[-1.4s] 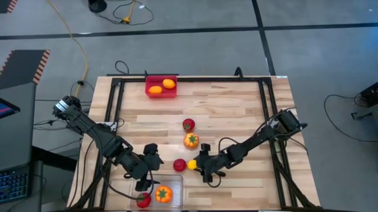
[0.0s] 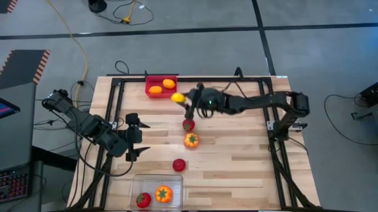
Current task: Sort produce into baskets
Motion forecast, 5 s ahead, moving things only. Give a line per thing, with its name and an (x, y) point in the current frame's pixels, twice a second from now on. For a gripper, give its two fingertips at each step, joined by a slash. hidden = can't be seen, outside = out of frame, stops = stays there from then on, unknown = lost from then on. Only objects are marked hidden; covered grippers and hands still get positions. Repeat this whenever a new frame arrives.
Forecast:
yellow lemon: (178, 98) (171, 89) (163, 81) (162, 81) (164, 85) (167, 90) stops
robot's left gripper: (150, 128)/(150, 146) (152, 129)/(152, 146) (154, 132)/(153, 148) (154, 132)/(154, 149) (154, 132)/(154, 148) (160, 131)/(160, 148) (177, 125)/(180, 140) (189, 130)/(193, 145) (192, 133)/(194, 147) (190, 130)/(193, 144) (190, 130)/(193, 144)
robot's right gripper: (177, 103)/(181, 95) (164, 85)/(168, 80) (159, 80)/(164, 77) (159, 80)/(164, 76) (158, 82)/(164, 78) (174, 81)/(179, 73) (195, 96)/(200, 87) (210, 116)/(214, 106) (211, 134)/(213, 124) (211, 141)/(212, 130) (211, 140)/(212, 130)

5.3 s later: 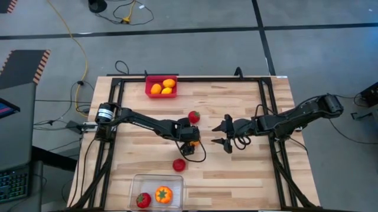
orange bell pepper: (193, 140) (192, 140) (183, 151) (168, 170) (154, 189) (152, 194) (150, 196) (151, 193) (152, 189) stops
robot's left gripper: (191, 131)/(194, 145) (192, 132)/(194, 144) (188, 134)/(189, 147) (165, 162)/(164, 177) (152, 182)/(148, 199) (152, 183)/(150, 200) (151, 184)/(149, 201) (152, 183)/(150, 200) (153, 185)/(150, 203) (176, 156)/(174, 173) (183, 129)/(184, 145)

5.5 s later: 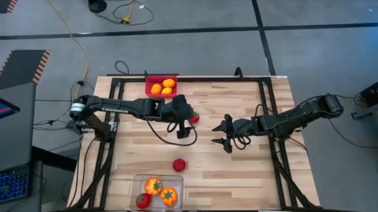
red tomato with green stem: (193, 118) (193, 118) (193, 118) (193, 118) (194, 118) (197, 121) (191, 132) (172, 150) (161, 170) (159, 181) (157, 193)
robot's left gripper: (193, 109)/(195, 126) (196, 105)/(203, 118) (192, 107)/(199, 118) (191, 112)/(198, 122) (192, 115)/(196, 123) (198, 115)/(201, 125) (190, 123)/(192, 135) (173, 138)/(174, 151) (164, 156)/(165, 171) (157, 178)/(157, 192) (154, 183)/(156, 197)
robot's right gripper: (211, 141)/(212, 130) (211, 141)/(212, 130) (211, 141)/(212, 130) (211, 141)/(212, 130) (218, 130)/(219, 119) (226, 128)/(227, 118) (232, 126)/(233, 116) (236, 125)/(237, 115) stops

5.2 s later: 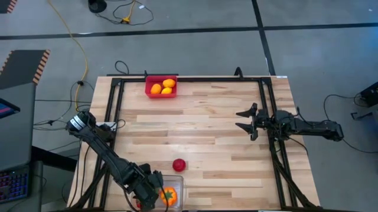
red tomato: (180, 165) (180, 165) (180, 165) (180, 165) (180, 165) (180, 165) (180, 166) (180, 166) (180, 165) (174, 173) (168, 180)
robot's left gripper: (152, 184)/(154, 199) (159, 182)/(162, 198) (173, 161)/(183, 170) (172, 153)/(184, 159) (172, 159)/(184, 163) (174, 161)/(185, 165) (175, 165)/(186, 169) (176, 165)/(185, 169) (177, 164)/(185, 168) (174, 158)/(181, 164) (165, 178)/(168, 186)

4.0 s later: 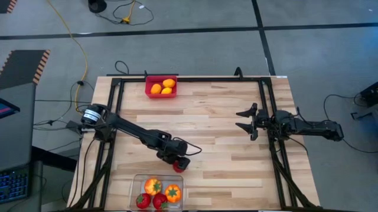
red tomato: (180, 165) (174, 173) (168, 180) (162, 187) stops
robot's left gripper: (177, 164)/(185, 168) (174, 158)/(181, 164) (165, 178)/(168, 186) (161, 183)/(165, 193) (162, 185)/(166, 195) (160, 181)/(166, 195) (160, 174)/(163, 190) (155, 120)/(159, 137) (146, 109)/(147, 118) (142, 116)/(142, 117) (142, 119)/(142, 119)

